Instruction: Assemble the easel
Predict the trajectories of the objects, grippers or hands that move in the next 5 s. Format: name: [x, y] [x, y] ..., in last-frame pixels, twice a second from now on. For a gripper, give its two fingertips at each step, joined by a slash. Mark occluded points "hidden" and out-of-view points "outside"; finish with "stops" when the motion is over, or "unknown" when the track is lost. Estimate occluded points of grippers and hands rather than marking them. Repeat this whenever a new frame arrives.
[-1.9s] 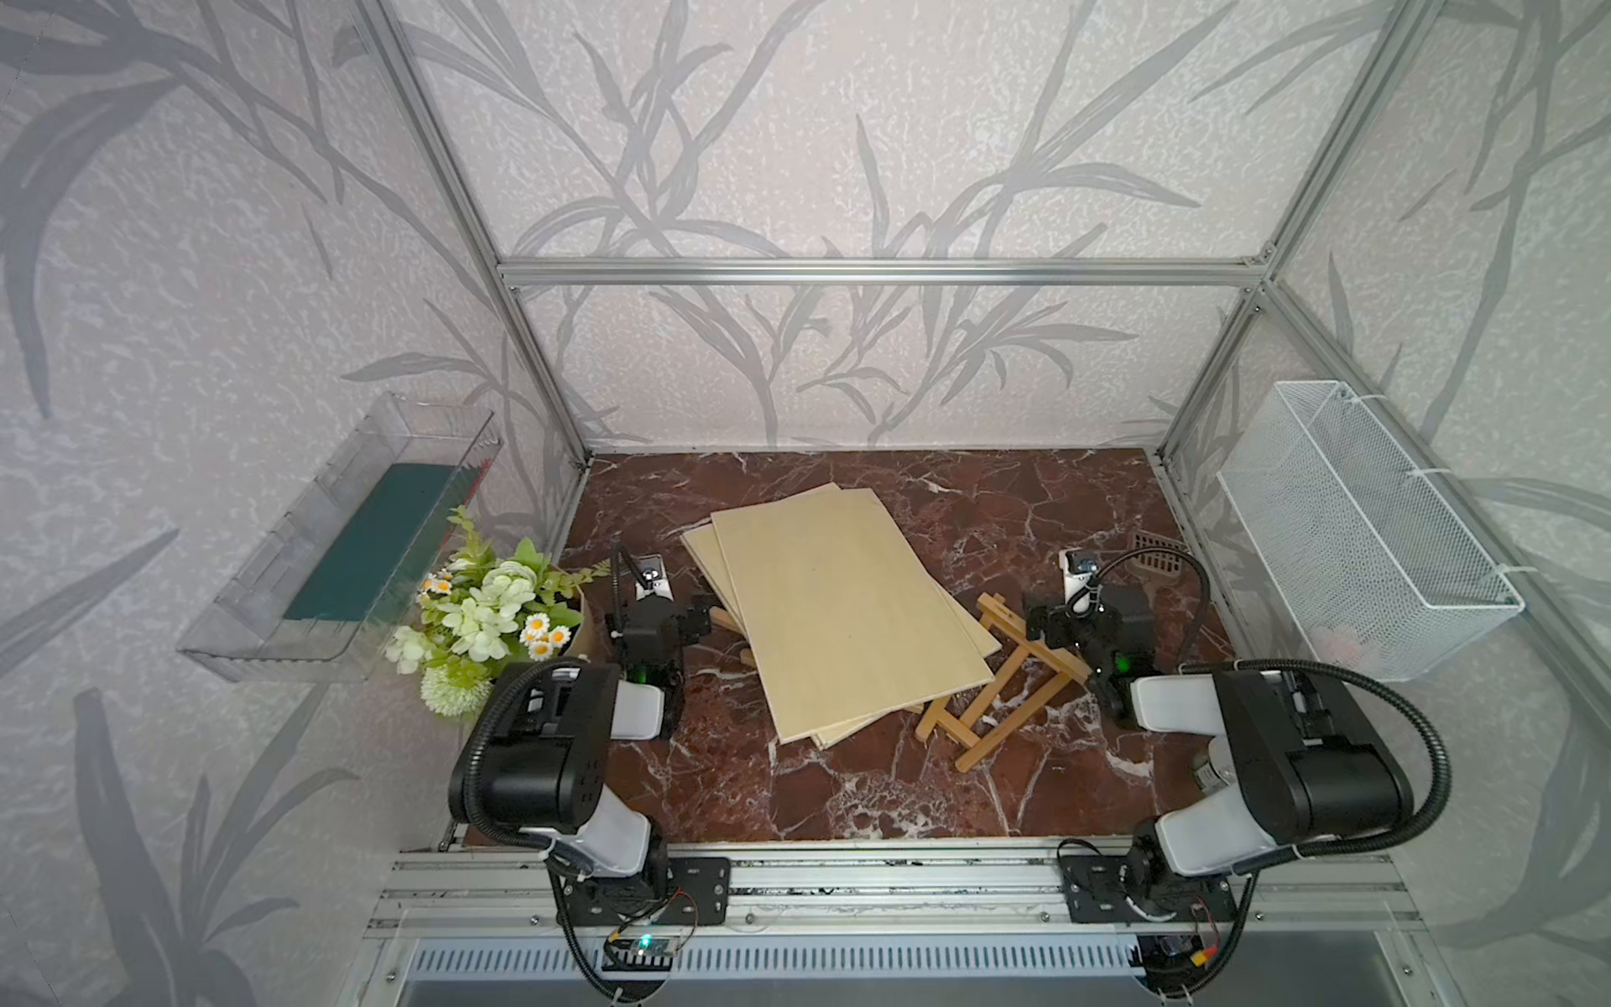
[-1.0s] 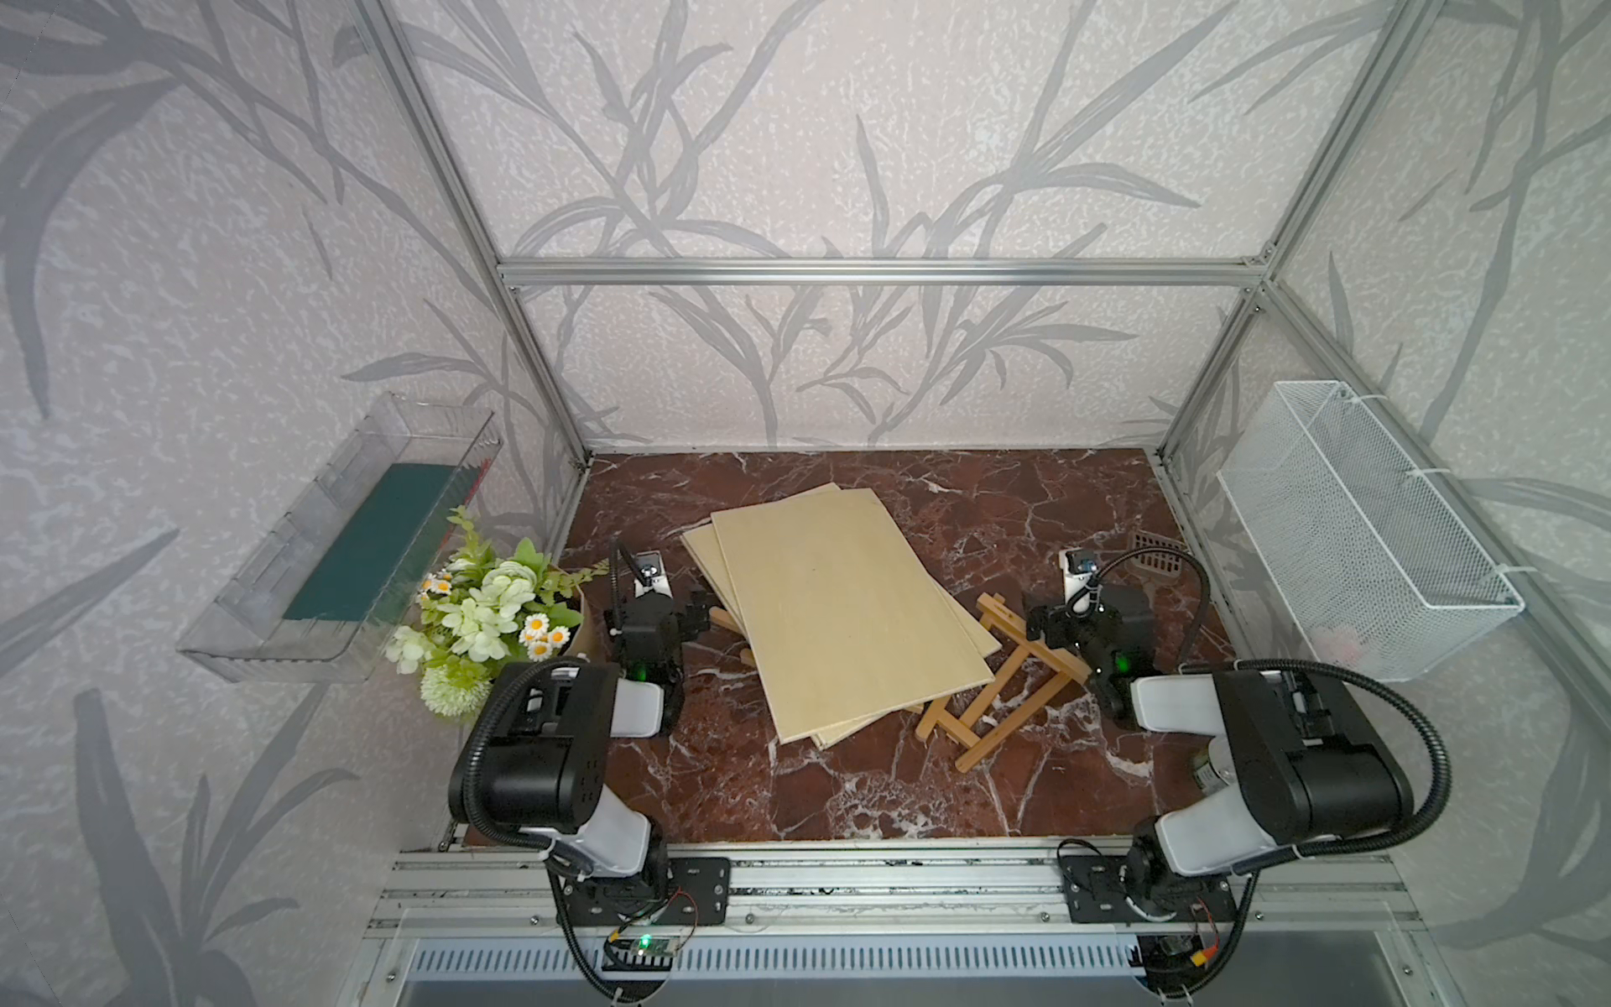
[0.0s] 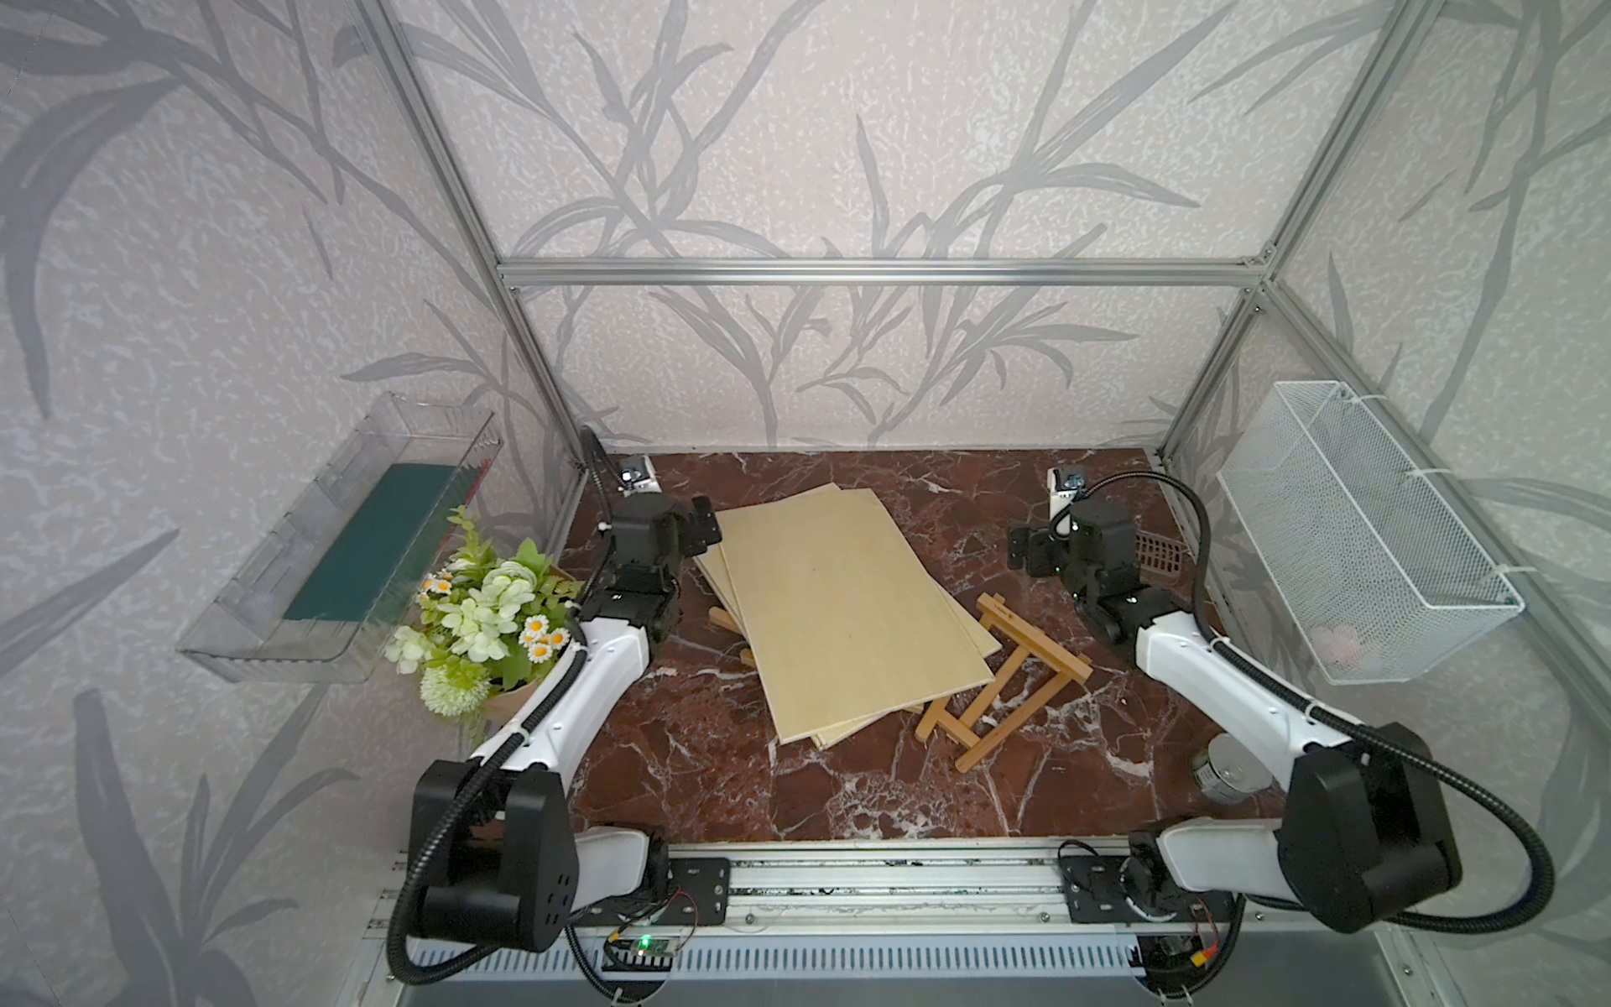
light plywood board: [838, 604] [838, 604] [838, 604] [838, 604] [838, 604] [836, 604] [824, 600] [828, 597] [836, 577] [841, 561] [843, 556]
robot's left gripper: [639, 515]/[703, 499] [703, 599]/[757, 576] [729, 628]/[775, 603] [748, 636]/[792, 611] [750, 643]/[792, 622] [752, 641]/[790, 622] [742, 652]/[779, 634] [755, 644]/[774, 630] [770, 604]/[784, 589] [786, 577]/[799, 560] [795, 565]/[797, 562]
robot's right gripper: [1011, 524]/[1073, 518] [931, 561]/[985, 548] [911, 579]/[961, 574] [899, 594]/[945, 594] [896, 594]/[943, 590] [892, 600]/[938, 599] [882, 596]/[924, 599] [885, 596]/[928, 595] [887, 590]/[930, 591] [858, 593]/[896, 590] [850, 587]/[887, 583]

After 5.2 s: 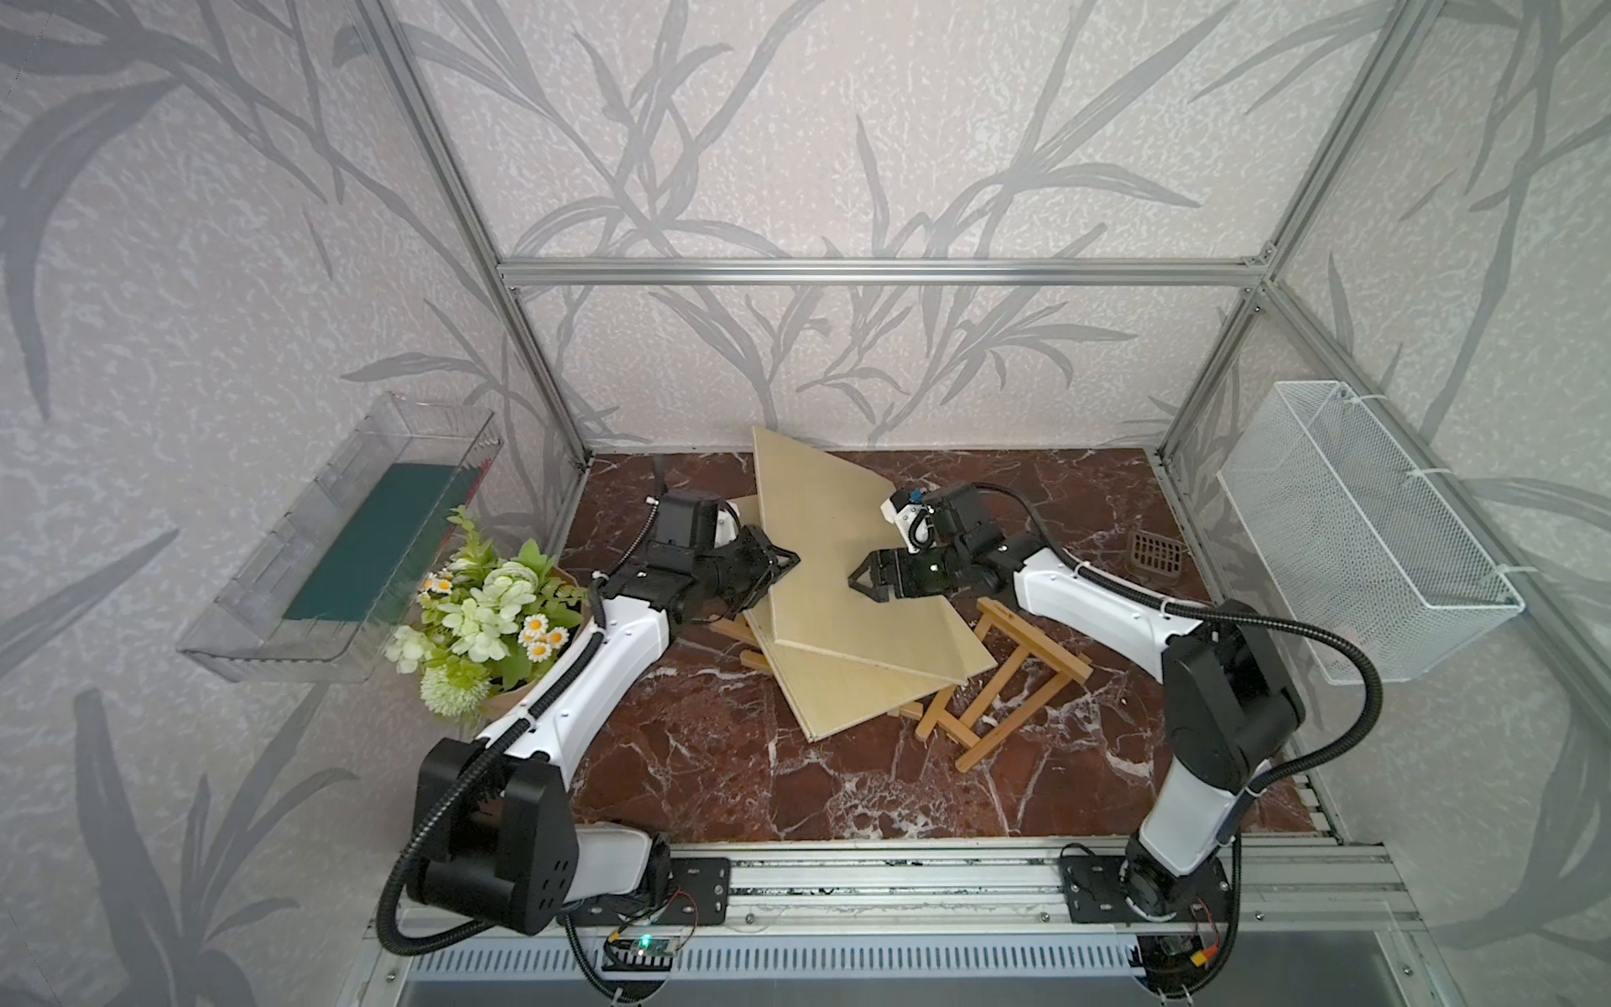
light plywood board: [843, 554] [873, 529] [892, 499] [906, 486] [919, 477] [918, 473] [908, 473] [894, 473] [879, 479] [868, 482] [862, 483]
light plywood board: [838, 602] [853, 594] [862, 592] [858, 589] [851, 585] [845, 583] [840, 580] [836, 579] [825, 577] [813, 577] [803, 577]
small wooden easel: [1002, 682] [1002, 682] [1004, 682] [1000, 690] [994, 701] [991, 706] [990, 707] [1009, 695] [1035, 653] [1023, 626] [997, 612]
small wooden easel: [805, 642] [805, 642] [805, 642] [803, 643] [799, 644] [794, 644] [786, 644] [780, 644] [771, 643] [760, 642] [750, 642]
robot's left gripper: [795, 561]/[797, 558] [833, 524]/[836, 521] [853, 499]/[855, 496] [898, 501]/[901, 499] [907, 493]/[910, 492] [889, 490]/[893, 489] [879, 486]/[883, 484] [864, 490]/[869, 489] [858, 494]/[863, 493] [841, 504]/[845, 502] [841, 506]/[847, 505]
robot's right gripper: [850, 585]/[887, 582] [887, 573]/[927, 574] [949, 551]/[993, 559] [963, 548]/[1008, 555] [966, 565]/[1011, 573] [973, 629]/[1017, 636] [952, 664]/[994, 674] [978, 641]/[1020, 660] [1010, 620]/[1054, 641] [964, 601]/[1005, 615] [1002, 593]/[1050, 610]

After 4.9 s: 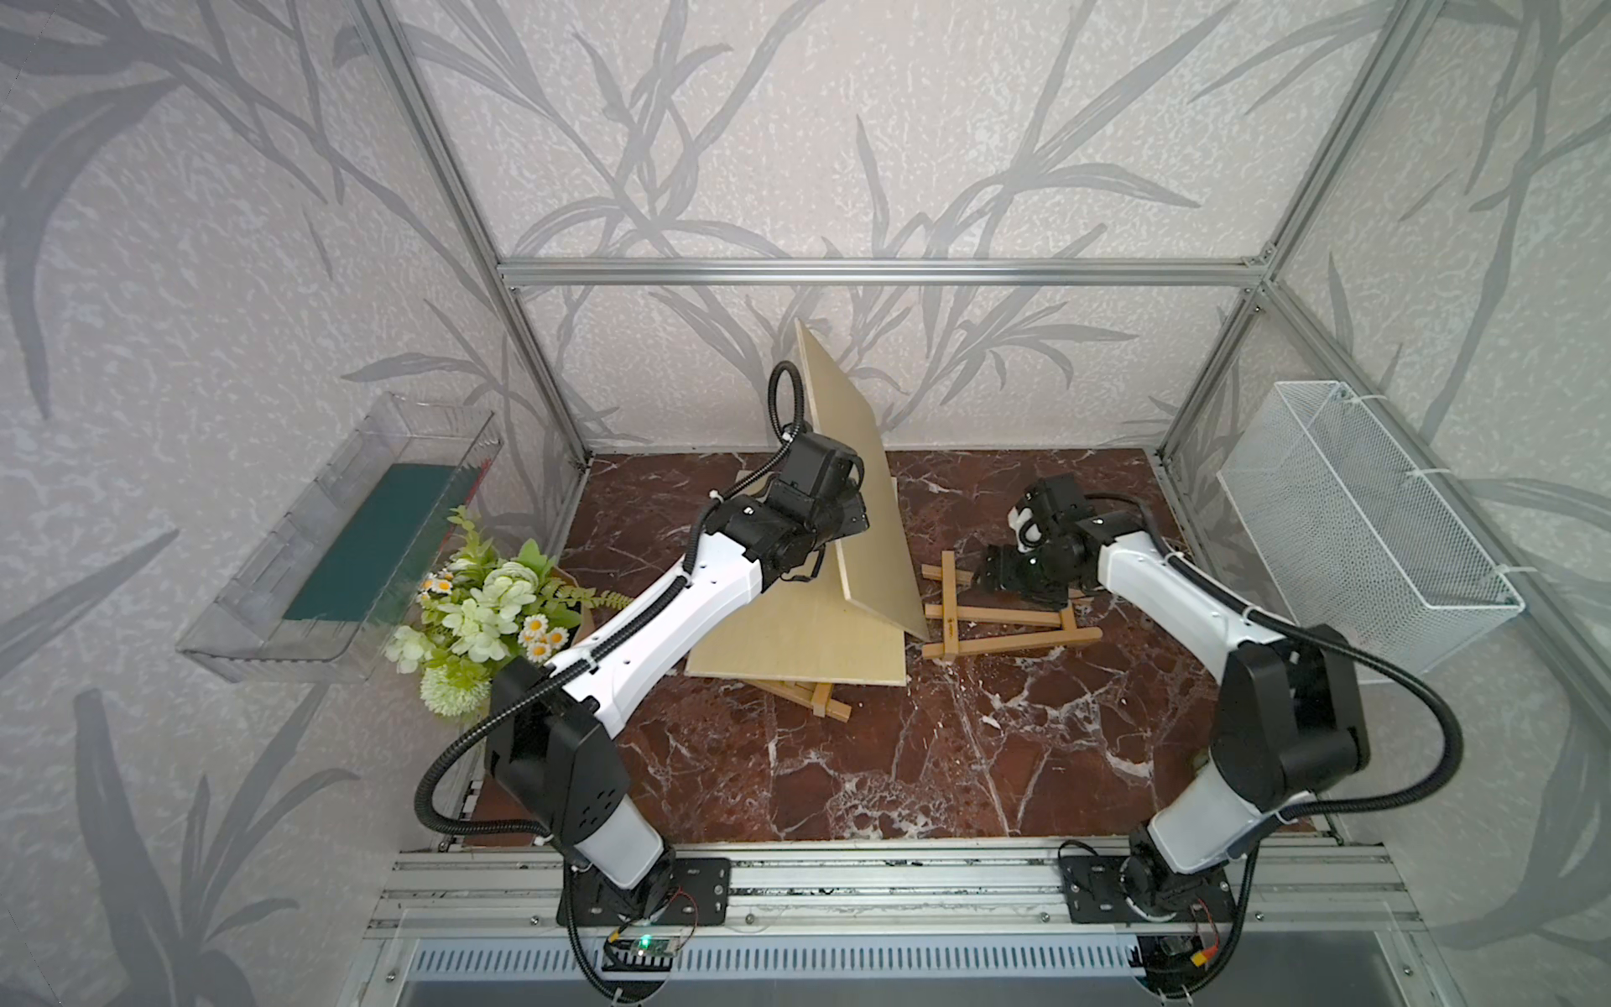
robot's right gripper: [977, 584]/[1023, 595] [1016, 629]/[1056, 657] [1022, 637]/[1050, 659] [1024, 616]/[1040, 627] [1023, 607]/[1033, 616] [1029, 597]/[1037, 606] [1028, 593]/[1035, 601] [1030, 615]/[1034, 619] [1025, 612]/[1041, 624] [1012, 614]/[1031, 625] [1009, 618]/[1026, 626]

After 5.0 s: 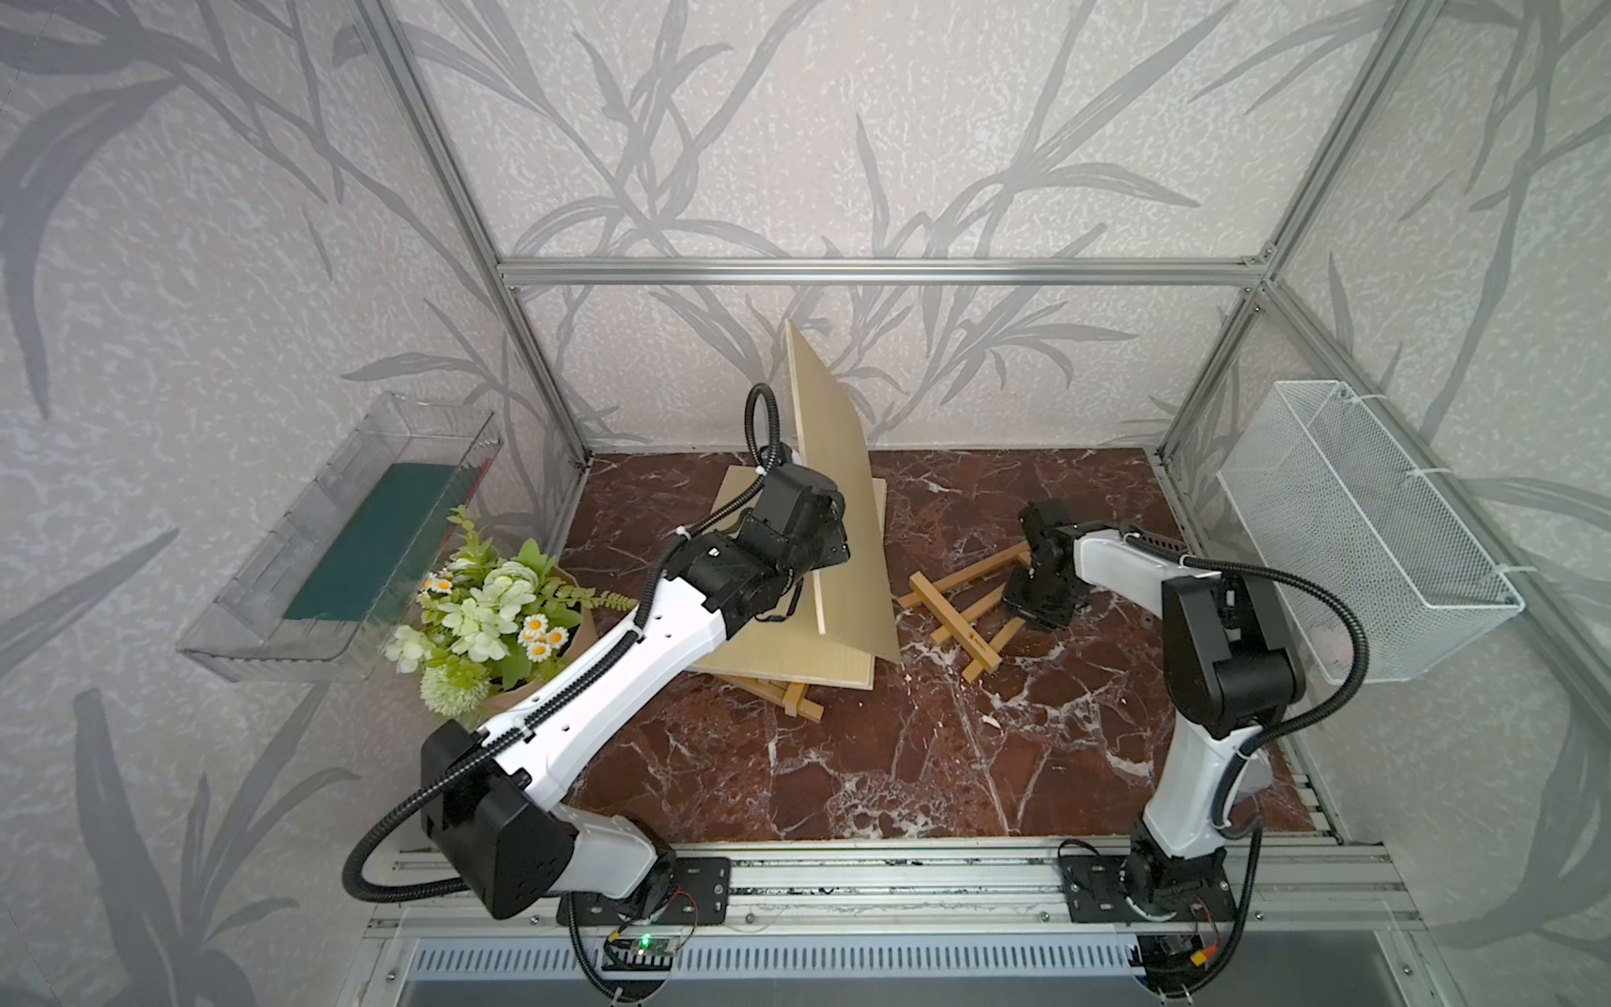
light plywood board: [838, 493] [841, 493] [861, 511] [858, 522] [841, 491] [856, 483] [841, 476] [826, 483] [815, 491] stops
small wooden easel: [972, 609] [974, 612] [989, 549] [1008, 532] [1014, 528] [1012, 526] [1004, 531] [1027, 496] [1017, 510] [1022, 529] [1021, 529]
robot's left gripper: [816, 524]/[820, 523] [818, 523]/[822, 522] [837, 530]/[841, 530] [812, 541]/[815, 539] [794, 499]/[796, 497] [798, 499]/[800, 496] [796, 491]/[798, 488] [789, 501]/[792, 499] [777, 515]/[781, 514] stops
robot's right gripper: [1009, 618]/[1025, 625] [1012, 615]/[1021, 621] [1016, 559]/[1023, 565] [1041, 535]/[1047, 542] [1037, 538]/[1042, 546] [1028, 536]/[1033, 544] [1022, 547]/[1026, 554] [1054, 501]/[1062, 507] [1056, 511]/[1068, 513] [1063, 539]/[1073, 543] [1000, 559]/[1041, 581]

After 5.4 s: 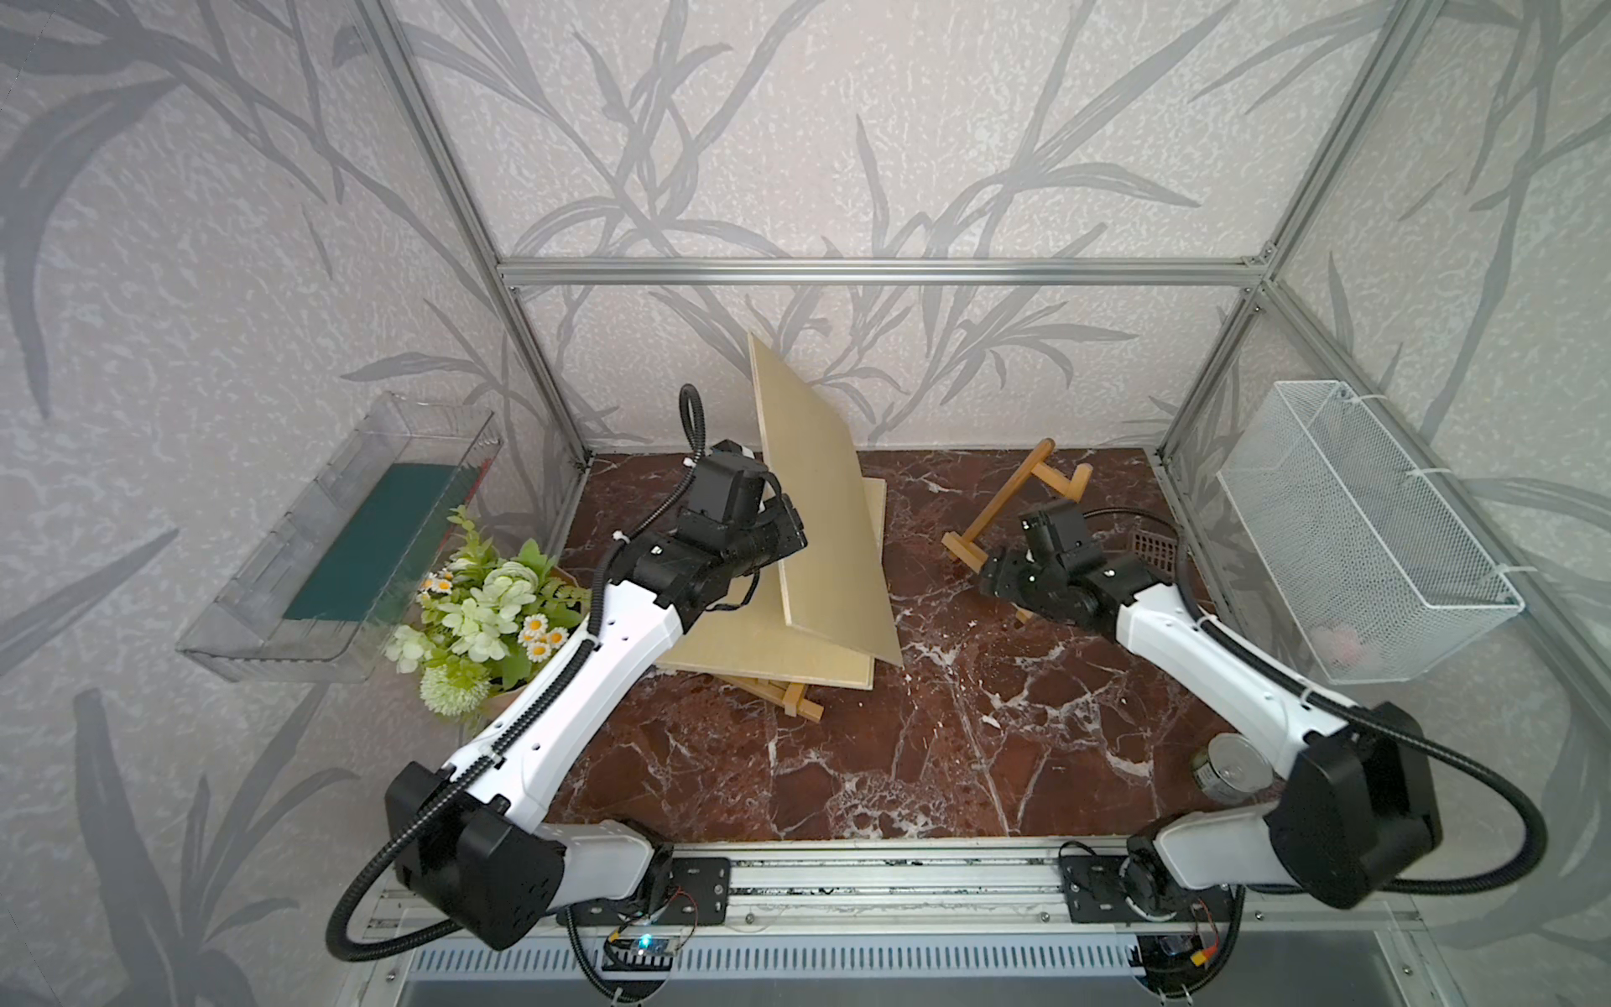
light plywood board: [823, 503] [816, 500] [812, 489] [820, 480] [872, 474] [916, 469] [945, 473] [961, 474] stops
robot's left gripper: [788, 520]/[791, 518] [799, 501]/[802, 499] [805, 506]/[808, 503] [804, 497]/[806, 493] [770, 447]/[795, 416] [792, 524]/[820, 500] [886, 519]/[911, 502] [929, 551]/[950, 535] [948, 547]/[963, 535] [947, 535]/[955, 529] [928, 528]/[935, 522]
robot's right gripper: [977, 574]/[1023, 588] [848, 665]/[875, 615] [845, 610]/[869, 566] [852, 559]/[858, 549] [919, 511]/[924, 505] [955, 488]/[959, 484] [1010, 492]/[1014, 489] [1021, 498]/[1025, 495] stops

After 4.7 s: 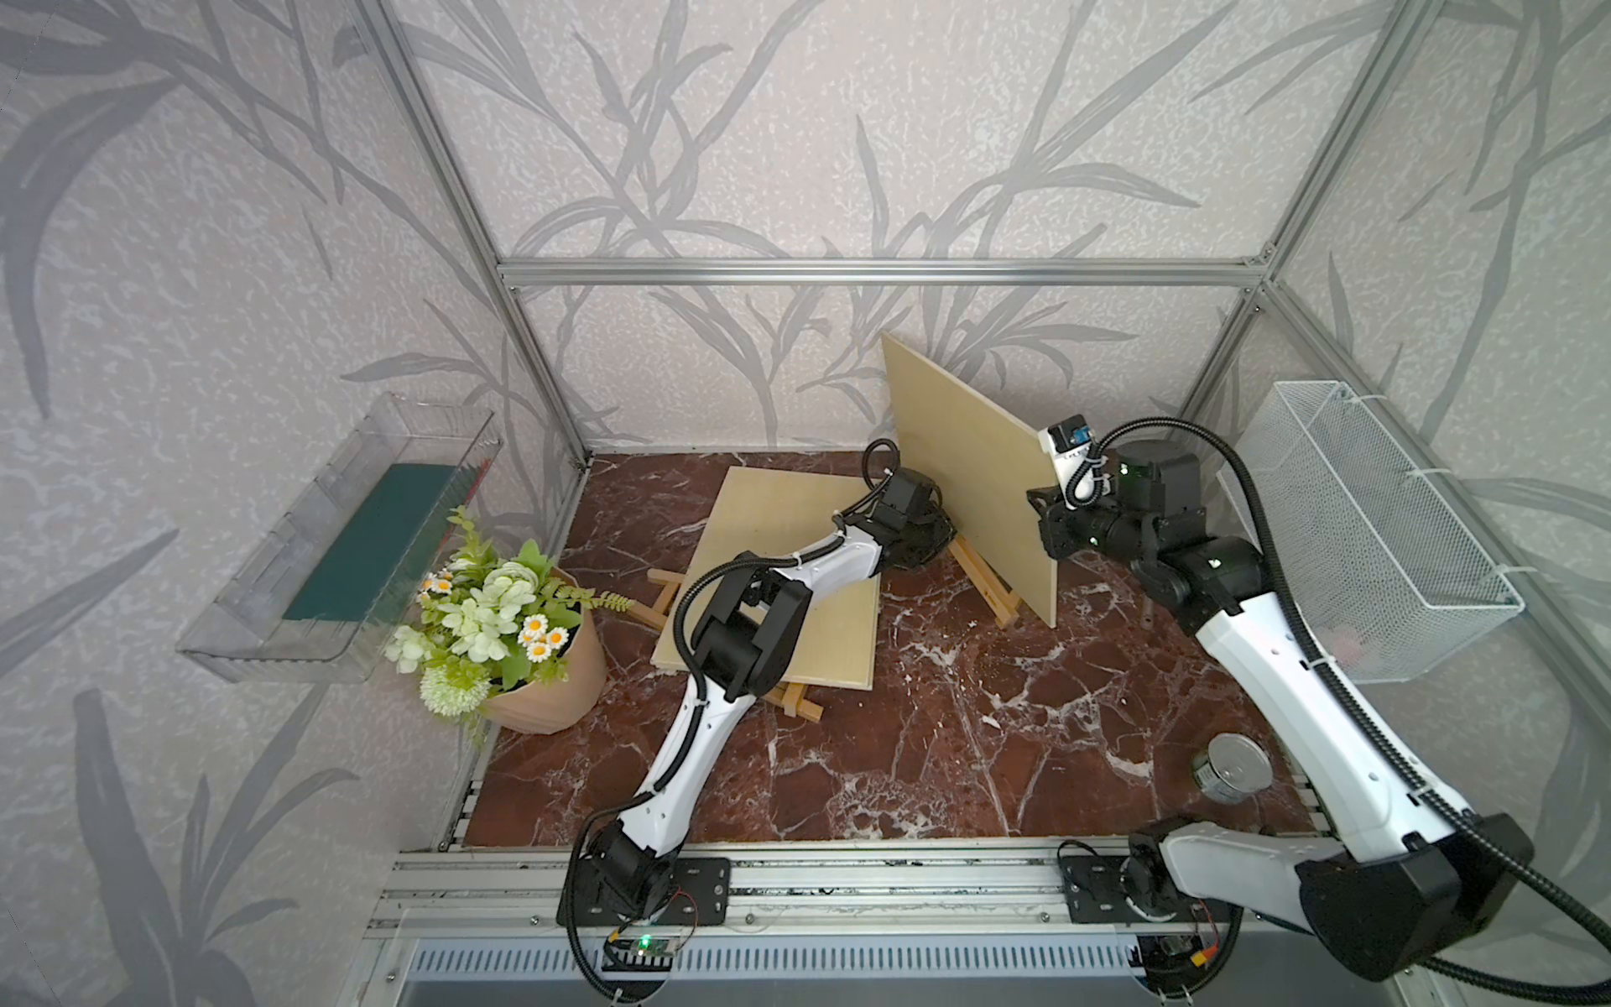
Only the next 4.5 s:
light plywood board: [969, 471] [974, 470] [988, 475] [993, 478] [988, 476] [976, 472] [975, 478] [977, 478] [977, 478] [1005, 462]
small wooden easel: [1009, 531] [998, 531] [996, 531] [988, 529] [973, 522] [962, 520] [964, 524] [964, 524] [964, 524] [992, 511]
robot's left gripper: [940, 533]/[948, 527] [925, 527]/[932, 521] [924, 526]/[931, 520] [922, 526]/[929, 521] [895, 510]/[901, 505] [892, 511]/[899, 506] [864, 508]/[892, 489] [696, 525]/[745, 495] [666, 570]/[722, 545] [674, 571]/[730, 548]
robot's right gripper: [1028, 497]/[1032, 495] [1024, 502]/[1028, 500] [1045, 523]/[1049, 523] [1051, 537]/[1056, 536] [1054, 595]/[1088, 597] [1077, 593]/[1137, 597] [1014, 500]/[1075, 477] [843, 596]/[883, 574] [850, 580]/[892, 575] [907, 565]/[948, 570]

